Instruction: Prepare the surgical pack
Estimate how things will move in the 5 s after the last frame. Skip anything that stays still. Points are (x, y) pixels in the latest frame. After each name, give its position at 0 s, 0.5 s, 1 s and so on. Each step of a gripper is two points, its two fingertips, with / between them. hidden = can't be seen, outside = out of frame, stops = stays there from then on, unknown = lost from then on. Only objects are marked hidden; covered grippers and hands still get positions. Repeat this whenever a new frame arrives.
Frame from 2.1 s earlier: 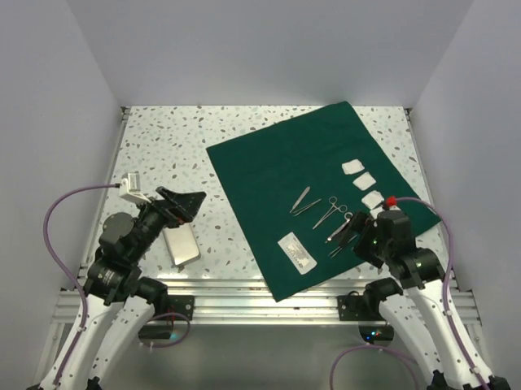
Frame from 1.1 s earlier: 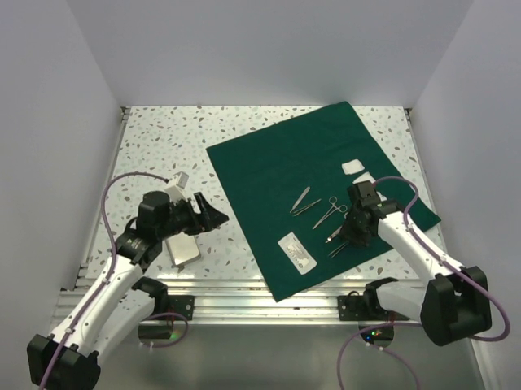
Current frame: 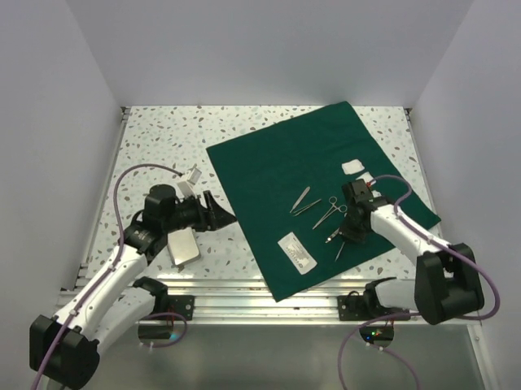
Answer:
green surgical drape: (317, 197) (307, 202) (303, 205) (303, 205) (303, 205) (303, 205) (303, 205) (303, 205) (303, 205) (305, 201) (309, 195)
steel tweezers: (343, 245) (306, 232) (288, 231) (277, 228) (263, 222) (208, 219) (179, 235) (180, 239) stops
slim steel tweezers: (307, 207) (290, 211) (283, 212) (283, 212) (283, 212) (283, 212) (283, 212) (283, 212) (283, 212) (286, 209) (292, 203)
steel scalpel handle: (300, 199) (286, 201) (280, 202) (280, 202) (280, 202) (280, 202) (280, 202) (280, 202) (280, 202) (283, 200) (288, 195)
steel scissors: (341, 227) (315, 232) (304, 234) (304, 234) (304, 234) (304, 234) (304, 234) (304, 234) (304, 234) (308, 230) (316, 223)
ring-handled steel clamp: (329, 213) (310, 220) (302, 223) (302, 223) (302, 223) (302, 223) (302, 223) (302, 223) (302, 222) (306, 219) (313, 212)
white suture packet: (297, 253) (266, 250) (252, 249) (252, 249) (252, 249) (252, 249) (252, 249) (252, 249) (252, 249) (257, 248) (268, 243)
white gauze pad: (353, 167) hidden (345, 185) hidden hidden hidden (345, 185) (345, 185) (345, 185) (346, 181) (349, 171)
white gauze pad: (364, 181) hidden hidden hidden hidden (351, 202) (351, 202) (351, 202) (351, 202) (353, 198) (357, 188)
white gauze pad: (373, 199) (358, 216) (352, 223) (352, 223) (352, 223) (352, 223) (352, 223) (352, 223) (352, 222) (355, 218) (361, 207)
white gauze pad: hidden (356, 239) (356, 239) (356, 239) (356, 239) (356, 239) (356, 239) (356, 239) (356, 239) (359, 234) (366, 223)
white gauze pad: hidden (360, 260) (360, 260) (360, 260) (360, 260) (360, 260) (360, 260) (360, 260) (360, 260) (365, 254) (374, 241)
robot's left gripper: (224, 218)/(236, 218) (255, 223)/(264, 227) (270, 235)/(279, 240) (283, 238)/(287, 240) (280, 235)/(280, 235) (201, 222)/(201, 222) (182, 236)/(182, 236) (177, 242)/(187, 239) (183, 221)/(197, 214) (197, 213)/(210, 208) (214, 210)/(227, 205)
robot's right gripper: (344, 241)/(344, 241) (288, 225)/(288, 225) (288, 231)/(288, 231) (282, 227)/(282, 227) (277, 218)/(287, 220) (311, 181)/(325, 186) (342, 173)/(354, 178) (343, 174)/(353, 178) (351, 177)/(353, 178) (357, 162)/(360, 163) (356, 151)/(362, 152)

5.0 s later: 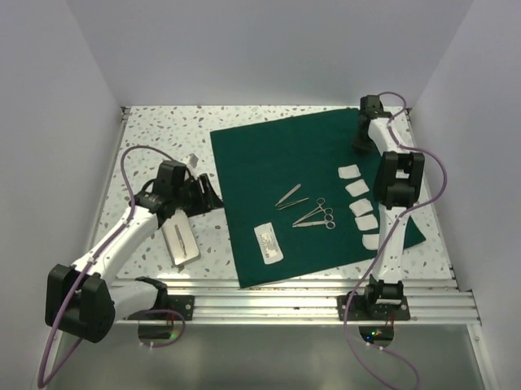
slim steel tweezers: (292, 203) (292, 203) (292, 203) (292, 203) (296, 206) (292, 196) (278, 198) (264, 202) (240, 210) (186, 227) (189, 235)
robot's left gripper: (211, 209)/(224, 205) (227, 210)/(243, 208) (228, 207)/(244, 206) (228, 208)/(244, 207) (227, 210)/(243, 210) (233, 209)/(250, 209) (255, 208)/(268, 208) (270, 203)/(275, 202) (243, 209)/(243, 209) (186, 224)/(186, 224) (180, 246)/(193, 239)
robot's right gripper: (357, 151)/(362, 153) (324, 161)/(341, 167) (297, 199)/(305, 205) (298, 202)/(303, 206) (300, 203)/(302, 205) (298, 193)/(299, 194) (279, 194)/(279, 194) (267, 195)/(267, 195) (267, 183)/(281, 188) (272, 198)/(285, 202) (276, 204)/(286, 208)

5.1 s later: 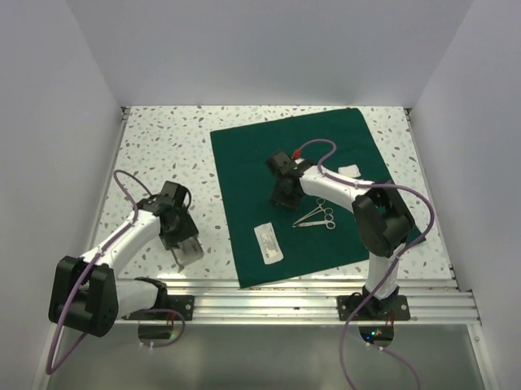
steel scalpel handle: (288, 195) (288, 195) (288, 195) (284, 196) (280, 196) (278, 199) (268, 201) (264, 204) stops
robot's left gripper: (179, 246)/(194, 238) (178, 238)/(195, 229) (180, 236)/(196, 227) (181, 234)/(197, 226) (183, 231)/(199, 224) (213, 215)/(228, 210) (243, 219)/(255, 210) (256, 213)/(266, 202) (265, 211)/(274, 199) (240, 202)/(252, 190) (222, 204)/(234, 192)
robot's right gripper: (276, 206)/(286, 210) (276, 205)/(281, 208) (277, 204)/(281, 206) (278, 204)/(281, 206) (278, 204)/(278, 204) (276, 204)/(276, 204) (270, 211)/(270, 211) (267, 212)/(267, 212) (266, 209)/(266, 209) (262, 214)/(268, 214) (262, 221)/(266, 221)

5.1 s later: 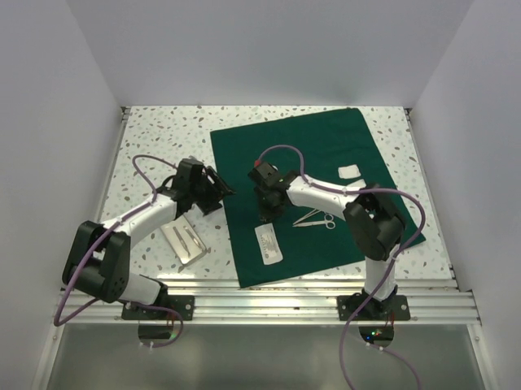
steel scalpel handle: (264, 206) (264, 207) (266, 206) (266, 202) (261, 203) (253, 203) (233, 205) (186, 232) (184, 239) stops
robot's left gripper: (222, 205)/(234, 192) (221, 209)/(233, 197) (223, 210)/(235, 198) (237, 212)/(249, 199) (254, 211)/(263, 198) (261, 202)/(262, 202) (238, 196)/(238, 196) (188, 231)/(188, 231) (185, 243)/(188, 242) (194, 224)/(207, 217) (214, 212)/(226, 207)
robot's right gripper: (262, 221)/(266, 220) (262, 222)/(267, 222) (266, 219)/(266, 219) (269, 217)/(269, 217) (264, 219)/(264, 219) (261, 217)/(261, 217) (275, 189)/(291, 189) (281, 201)/(297, 201) (288, 205)/(304, 205) (320, 212)/(335, 217) (317, 214)/(327, 225)

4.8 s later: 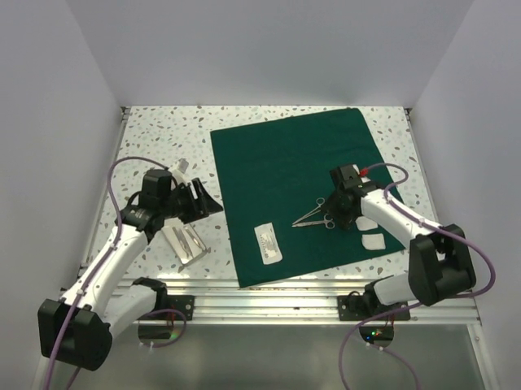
steel scissors: (316, 223) (316, 223) (316, 223) (315, 219) (315, 215) (306, 211) (269, 219) (250, 219) (203, 225) (187, 229) (184, 235)
robot's left gripper: (209, 213)/(222, 208) (217, 211)/(229, 207) (220, 210)/(231, 206) (221, 210)/(232, 207) (223, 209)/(233, 206) (245, 211)/(254, 207) (254, 205)/(262, 200) (256, 205)/(256, 205) (196, 211)/(196, 211) (178, 219)/(178, 219) (176, 233)/(183, 228)
robot's right gripper: (324, 216)/(335, 226) (315, 217)/(321, 225) (314, 220)/(318, 226) (316, 225)/(317, 227) (317, 218)/(318, 219) (306, 208)/(308, 208) (270, 221)/(271, 220) (254, 222)/(258, 220) (262, 217)/(281, 209) (279, 218)/(298, 213) (283, 215)/(302, 212)

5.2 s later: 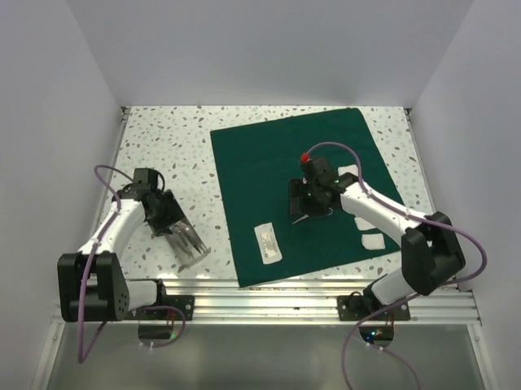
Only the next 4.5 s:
ring-handled steel clamp: (313, 212) (313, 212) (313, 212) (313, 212) (310, 208) (297, 202) (262, 205) (224, 212) (192, 220) (184, 234)
robot's left gripper: (173, 232)/(186, 223) (184, 210)/(197, 203) (191, 208)/(203, 202) (195, 206)/(206, 200) (196, 207)/(207, 201) (214, 205)/(226, 199) (253, 213)/(263, 207) (259, 207)/(259, 207) (193, 224)/(193, 224) (183, 239)/(183, 239)
robot's right gripper: (290, 215)/(308, 215) (307, 211)/(320, 218) (298, 213)/(306, 218) (300, 219)/(305, 222) (303, 220)/(303, 220) (297, 211)/(297, 211) (269, 221)/(269, 221) (258, 227)/(266, 223) (262, 226)/(276, 219) (267, 235)/(280, 228)

